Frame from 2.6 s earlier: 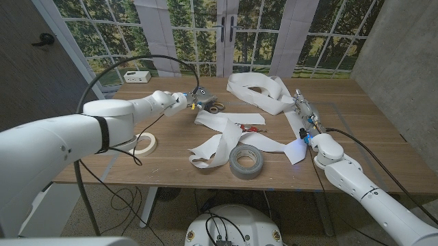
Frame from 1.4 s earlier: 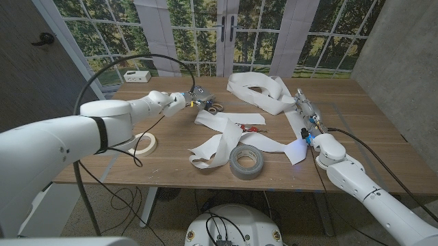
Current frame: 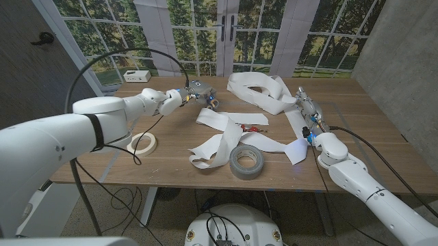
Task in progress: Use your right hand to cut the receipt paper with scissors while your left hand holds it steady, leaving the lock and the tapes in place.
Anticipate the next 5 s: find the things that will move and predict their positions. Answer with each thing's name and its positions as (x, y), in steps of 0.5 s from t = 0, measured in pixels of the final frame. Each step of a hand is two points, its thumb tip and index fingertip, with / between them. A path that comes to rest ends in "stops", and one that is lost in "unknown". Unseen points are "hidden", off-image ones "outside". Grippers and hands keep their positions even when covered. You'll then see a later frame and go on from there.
scissors with gray and orange handles: (211, 100) (212, 97) (213, 93) (215, 86) (217, 81) (219, 74) (221, 68) (222, 63) (224, 60) (225, 58) (225, 57)
left robot hand: (209, 100)/(214, 96) (209, 97)/(215, 92) (210, 93)/(216, 87) (211, 86)/(217, 80) (214, 79)/(219, 73) (216, 74)/(220, 67) (218, 68)/(222, 61) (220, 63)/(223, 56) (221, 61)/(224, 54) (222, 60)/(225, 52) (223, 59)/(226, 51)
right robot hand: (300, 88)/(297, 95) (301, 88)/(298, 94) (302, 87)/(299, 93) (304, 86)/(300, 92) (307, 83)/(302, 89) (309, 81)/(304, 87) (311, 80)/(306, 86) (312, 79)/(307, 85) (312, 78)/(307, 84) (312, 76)/(306, 83) (313, 75)/(306, 81)

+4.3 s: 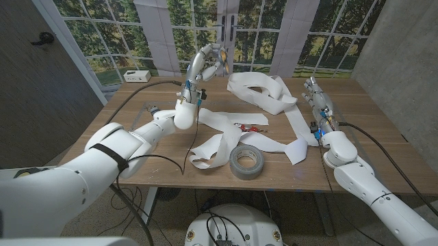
left robot hand: (222, 60)/(224, 52) (222, 59)/(226, 51) (223, 58)/(227, 50) (224, 58)/(228, 50) (224, 57)/(229, 51) (224, 57)/(230, 51) (225, 58)/(231, 51) (226, 58)/(232, 52) (226, 58)/(233, 51) (226, 58)/(233, 52) (228, 62)/(234, 55)

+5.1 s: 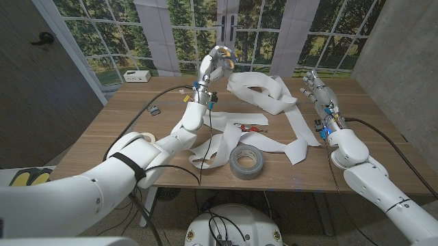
scissors with gray and orange handles: (229, 57) (231, 59) (232, 60) (233, 60) (235, 61) (237, 62) (240, 63) (243, 65) (246, 68) (248, 70) (250, 72)
left robot hand: (229, 63)/(235, 55) (229, 65)/(235, 58) (230, 65)/(235, 59) (231, 66)/(237, 60) (233, 67)/(238, 60) (236, 67)/(240, 60) (239, 67)/(243, 60) (242, 68)/(246, 60) (244, 69)/(250, 61) (246, 70)/(251, 62) (248, 71)/(253, 63)
right robot hand: (313, 71)/(305, 78) (307, 74)/(298, 79) (303, 78)/(291, 86) (298, 79)/(283, 89) (294, 79)/(277, 89) (289, 78)/(272, 88) (285, 77)/(269, 88) (281, 77)/(266, 87) (279, 77)/(263, 87) (277, 77)/(262, 87) (275, 80)/(261, 87)

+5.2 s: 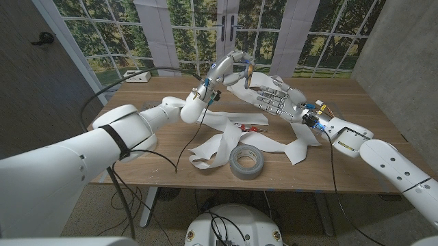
scissors with gray and orange handles: (250, 73) (253, 75) (255, 78) (256, 80) (257, 82) (258, 83) (259, 83) (259, 84) stops
left robot hand: (248, 72)/(253, 64) (250, 74)/(256, 65) (252, 76)/(258, 67) (253, 77)/(260, 69) (255, 78)/(261, 70) (255, 78)/(262, 70) (256, 79)/(262, 71) (257, 79)/(263, 71) stops
right robot hand: (274, 81)/(260, 87) (271, 83)/(258, 88) (271, 82)/(257, 89) (272, 81)/(256, 89) (271, 83)/(256, 90) (271, 84)/(256, 91) (270, 85)/(255, 92) (268, 86)/(255, 92) (266, 86)/(255, 92) stops

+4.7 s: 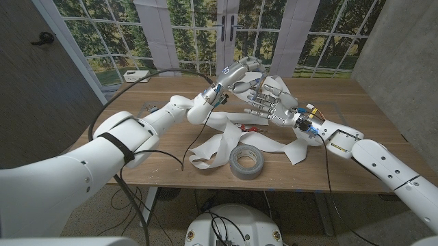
scissors with gray and orange handles: (261, 85) (261, 87) (261, 88) (261, 90) (260, 90) (263, 87) (267, 86) (265, 84) (269, 83) (272, 81) (271, 79)
left robot hand: (259, 81)/(264, 72) (259, 82)/(265, 74) (259, 83)/(265, 74) (259, 79)/(263, 77) (258, 78)/(263, 77) (252, 69)/(255, 65) (243, 65)/(244, 60) (235, 69)/(236, 65) (232, 72)/(232, 68) (234, 76)/(233, 71) (239, 82)/(239, 74)
right robot hand: (264, 86)/(253, 92) (263, 87)/(252, 92) (263, 89)/(251, 94) (261, 90)/(251, 94) (261, 88)/(250, 92) (266, 85)/(256, 88) (270, 84)/(260, 87) (270, 80)/(261, 87) (274, 79)/(265, 86) (274, 79)/(263, 85) (273, 77)/(260, 83)

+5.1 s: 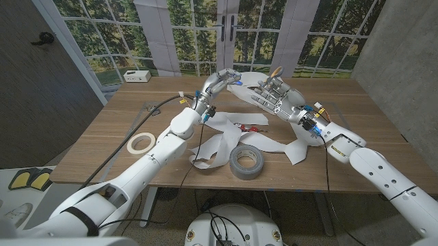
scissors with gray and orange handles: (271, 79) (267, 76) (263, 75) (259, 75) (258, 77) (258, 80) (259, 82) stops
left robot hand: (240, 83)/(240, 75) (246, 87)/(246, 79) (248, 87)/(249, 79) (248, 86)/(253, 77) (250, 85)/(254, 76) (252, 85)/(255, 76) stops
right robot hand: (273, 77)/(259, 83) (268, 76)/(255, 81) (264, 75)/(250, 79) (260, 76)/(246, 80) (258, 79)/(245, 82) (258, 82)/(244, 85) (258, 86)/(244, 88) (259, 86)/(244, 90) (260, 87)/(244, 92) (262, 86)/(244, 93) (268, 77)/(245, 91)

